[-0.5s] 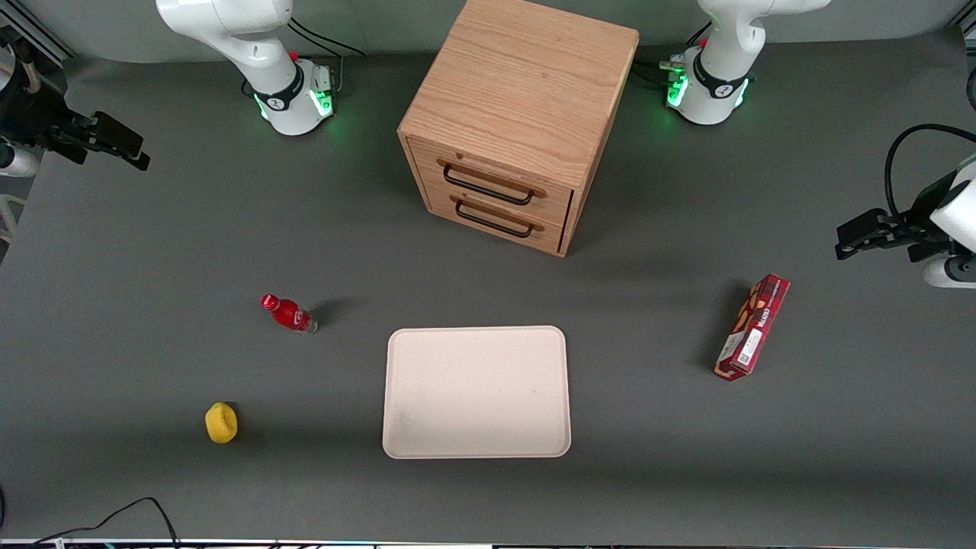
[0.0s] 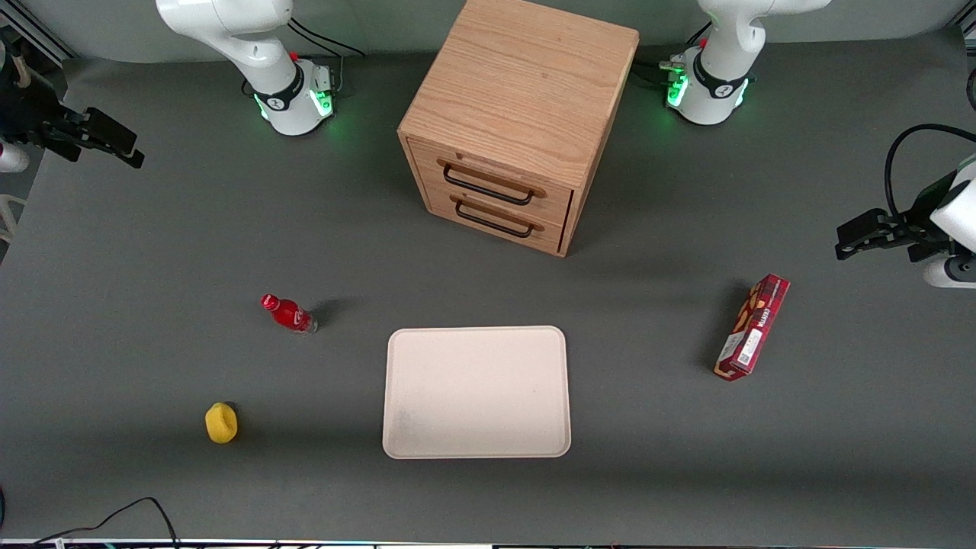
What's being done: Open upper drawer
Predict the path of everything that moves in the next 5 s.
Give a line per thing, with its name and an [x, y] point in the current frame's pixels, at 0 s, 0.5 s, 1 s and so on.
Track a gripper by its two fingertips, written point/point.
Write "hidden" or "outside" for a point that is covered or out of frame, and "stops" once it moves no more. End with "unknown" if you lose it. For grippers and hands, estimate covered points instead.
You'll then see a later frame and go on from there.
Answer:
wooden upper drawer with black handle: [509, 131] [509, 131] [509, 131] [509, 131] [509, 131] [509, 131] [509, 131] [509, 132] [502, 149] [492, 173] [485, 187]
gripper: [82, 157]/[140, 163] [162, 138]/[221, 124] [291, 161]/[322, 110] [401, 193]/[418, 143] [438, 213]/[453, 165] [459, 221]/[475, 176] [467, 223]/[484, 179] [472, 231]/[488, 188] [466, 253]/[485, 210] [454, 282]/[474, 240] [434, 303]/[456, 261]

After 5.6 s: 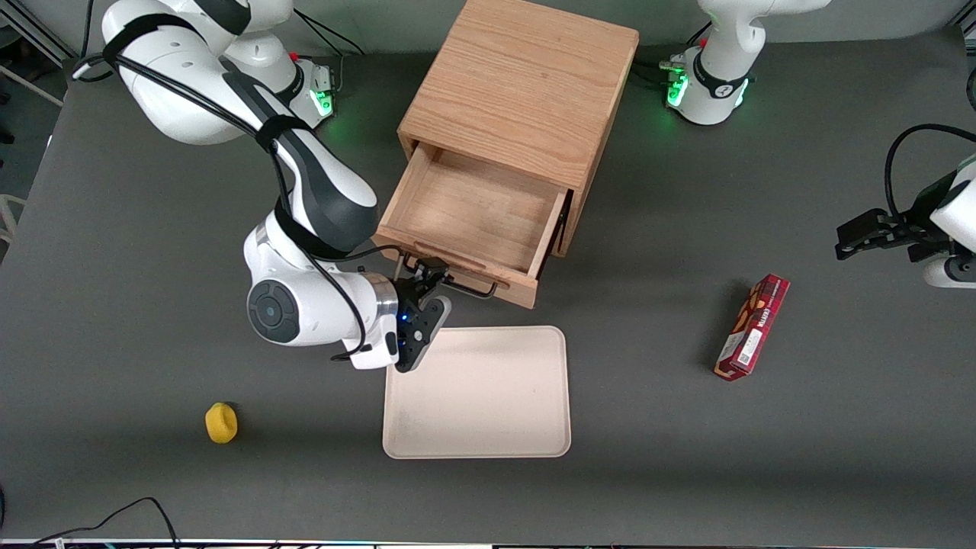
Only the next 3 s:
wooden upper drawer with black handle: [477, 206] [470, 224] [461, 244] stops
gripper: [425, 320]/[449, 279] [412, 336]/[437, 296] [387, 359]/[415, 319] [367, 366]/[399, 319] [306, 288]/[357, 250] [145, 165]/[211, 150] [99, 135]/[157, 136]

